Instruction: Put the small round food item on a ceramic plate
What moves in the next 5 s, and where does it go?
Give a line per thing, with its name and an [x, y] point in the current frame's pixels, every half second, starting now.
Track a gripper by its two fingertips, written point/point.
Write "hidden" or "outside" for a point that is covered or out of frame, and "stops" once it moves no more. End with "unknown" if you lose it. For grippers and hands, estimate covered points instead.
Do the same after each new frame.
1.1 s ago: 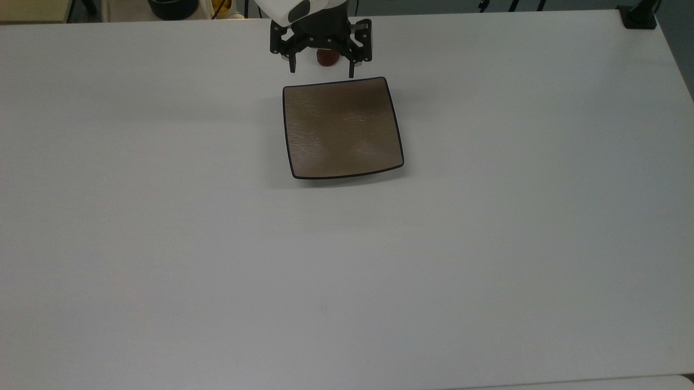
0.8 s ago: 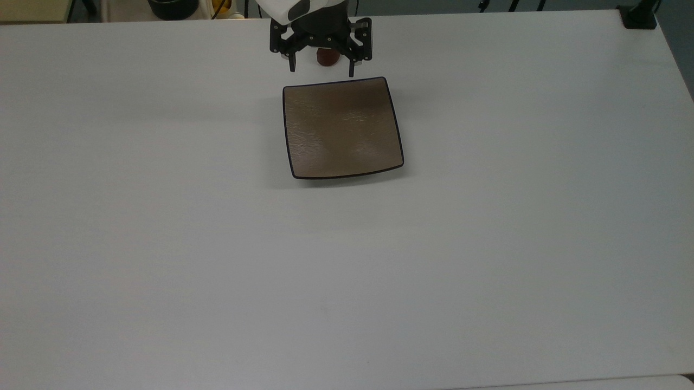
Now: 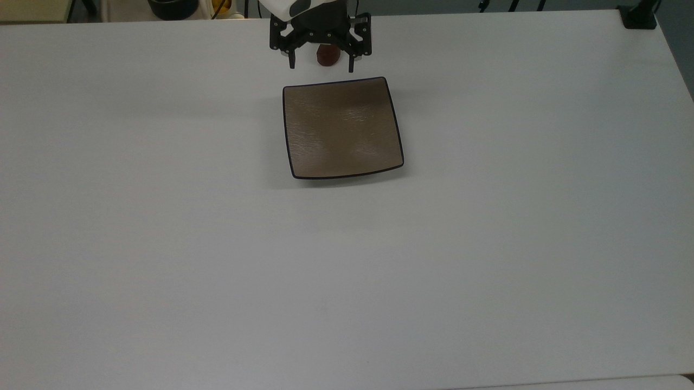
small reddish-brown food item: [329, 51] [329, 51] [329, 51] [329, 51] [329, 51] [329, 52] [329, 51] [328, 45] [328, 58] [331, 104] [335, 123]
gripper: [295, 64]/[348, 68] [300, 50]/[350, 52] [309, 42]/[355, 43] [313, 51]/[355, 50] [311, 50]/[351, 47] [314, 51]/[347, 49] [327, 53]/[335, 52] [327, 41]/[333, 40] [325, 47]/[330, 47] [327, 105]/[339, 106] [313, 104]/[359, 109]

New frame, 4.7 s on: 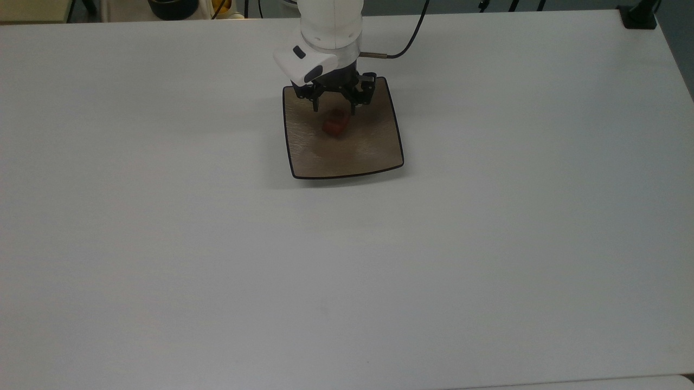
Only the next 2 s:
gripper: [318, 107]/[351, 111] [312, 104]/[359, 110] [293, 76]/[344, 79] [276, 53]/[331, 57] [272, 50]/[327, 55]

